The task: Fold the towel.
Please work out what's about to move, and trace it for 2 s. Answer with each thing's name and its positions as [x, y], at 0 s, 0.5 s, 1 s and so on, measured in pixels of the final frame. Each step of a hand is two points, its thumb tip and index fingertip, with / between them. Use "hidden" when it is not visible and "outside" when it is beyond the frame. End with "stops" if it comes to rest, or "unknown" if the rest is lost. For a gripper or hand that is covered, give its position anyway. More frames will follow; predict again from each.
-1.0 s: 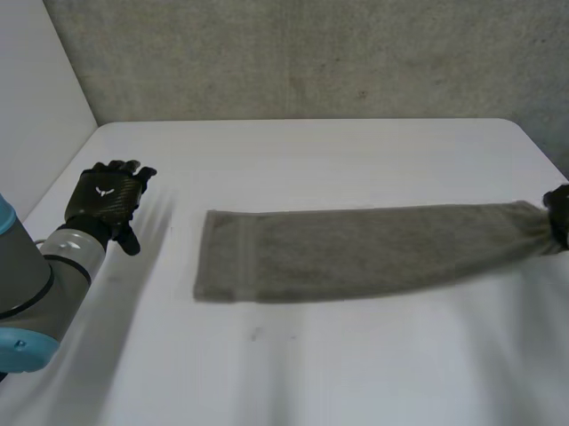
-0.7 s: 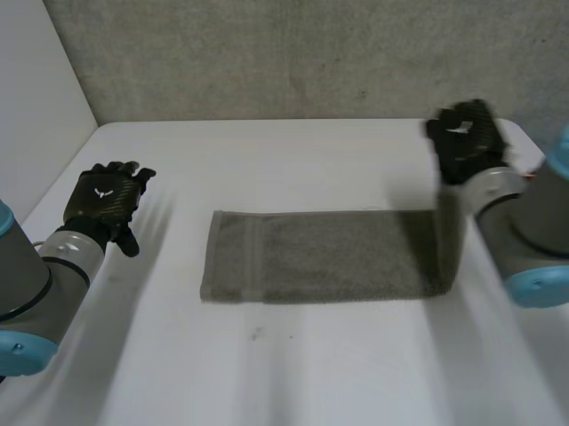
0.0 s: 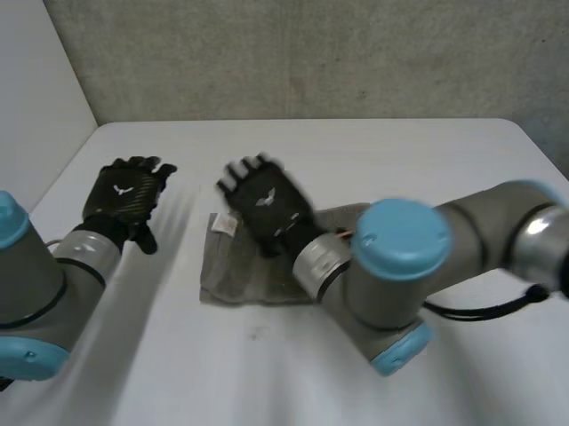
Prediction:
gray towel: [289, 256] [293, 256] [275, 260] [261, 262] [266, 264]
left robot hand: [152, 250]/[174, 169] [240, 265]/[266, 185] [204, 292]/[226, 210] [174, 262]/[183, 176] [227, 248]/[240, 160]
right robot hand: [265, 254]/[220, 184] [381, 296]/[366, 254] [314, 242]/[285, 191] [243, 307]/[208, 253] [280, 256]/[255, 178]

